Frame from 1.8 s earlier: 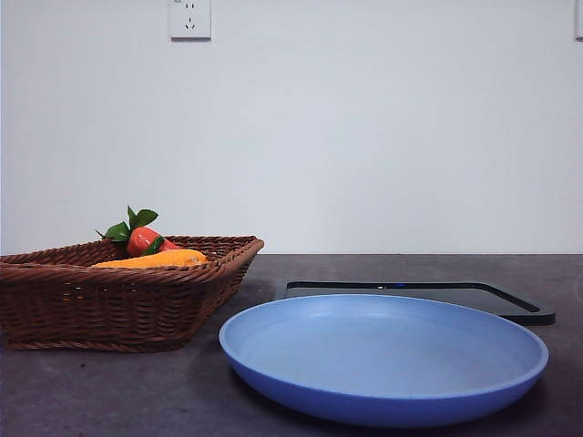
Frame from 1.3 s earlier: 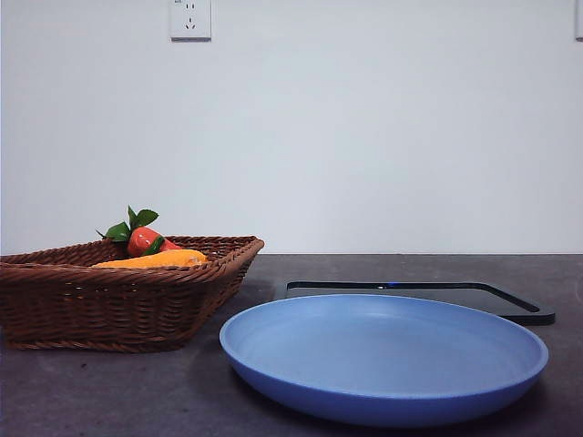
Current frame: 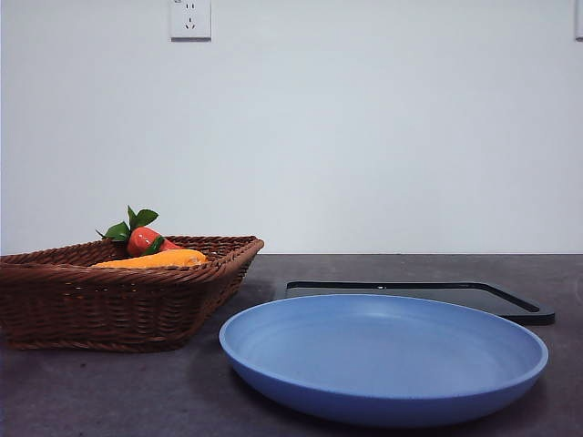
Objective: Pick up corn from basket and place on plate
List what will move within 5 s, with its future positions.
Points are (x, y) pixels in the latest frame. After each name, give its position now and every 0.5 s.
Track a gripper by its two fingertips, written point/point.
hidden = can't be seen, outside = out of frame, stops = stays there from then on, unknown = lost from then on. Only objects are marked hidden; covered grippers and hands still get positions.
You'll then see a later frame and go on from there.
blue plate: (383, 359) (383, 359) (381, 359) (391, 335) (436, 235) (443, 188) (442, 194) (430, 223) (374, 238) (371, 237) (377, 229)
orange-yellow corn cob: (149, 268) (149, 268) (149, 268) (149, 268) (149, 268) (149, 267) (151, 253) (176, 186) (295, 140) (339, 209) (363, 213)
left black gripper: outside outside outside outside (116, 138)/(70, 159) (173, 241)/(135, 239) (172, 268)/(134, 258) (212, 195)/(170, 185) (335, 138)/(285, 137) (380, 194)/(320, 195) (385, 100)/(335, 127)
right black gripper: outside (500, 247)/(547, 276) (484, 319)/(517, 337) (493, 320)/(506, 327) (533, 208)/(546, 217) (543, 166)/(556, 176) (542, 171)/(555, 181) (531, 202)/(543, 211) (473, 242)/(485, 249) (470, 239)/(481, 246) (471, 230)/(482, 238)

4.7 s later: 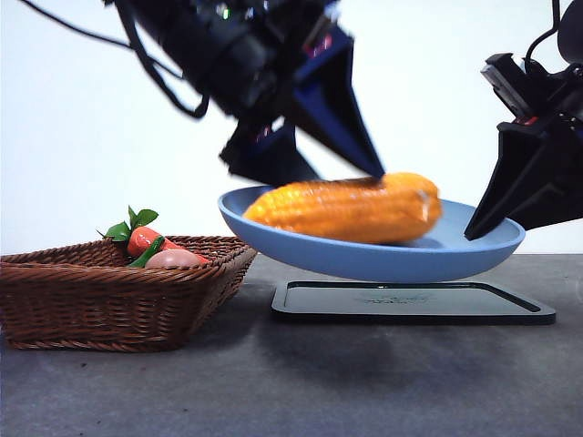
blue plate: (371, 234) (383, 224) (386, 260) (393, 283) stops
orange-yellow corn cob: (344, 210) (379, 216) (386, 254) (391, 274) stops
left black gripper: (381, 177)/(323, 186) (388, 32)/(346, 75) (385, 4)/(345, 56) (383, 5)/(343, 57) (383, 5)/(343, 58) (381, 6)/(341, 59) (358, 31)/(346, 46) (348, 36)/(340, 45) (319, 26)/(311, 35) outside outside
right black gripper: (468, 238)/(480, 245) (473, 223)/(484, 232) (462, 259)/(473, 264) (463, 280)/(480, 284) (480, 246)/(507, 261) (509, 85)/(539, 109) (538, 55)/(549, 64) stops

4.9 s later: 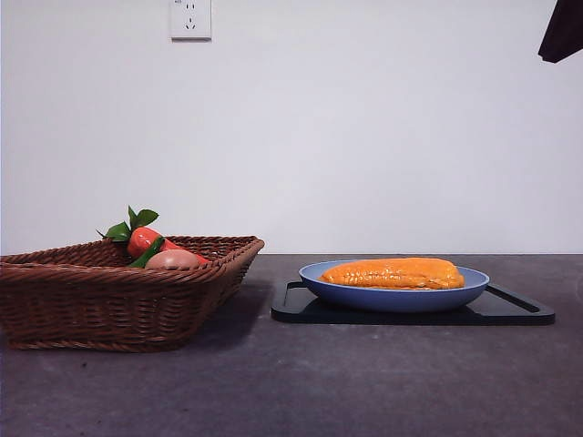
right black gripper: (539, 55)/(547, 61) (539, 55)/(546, 61) (529, 51)/(537, 58) (511, 37)/(519, 44) outside outside outside outside outside outside outside

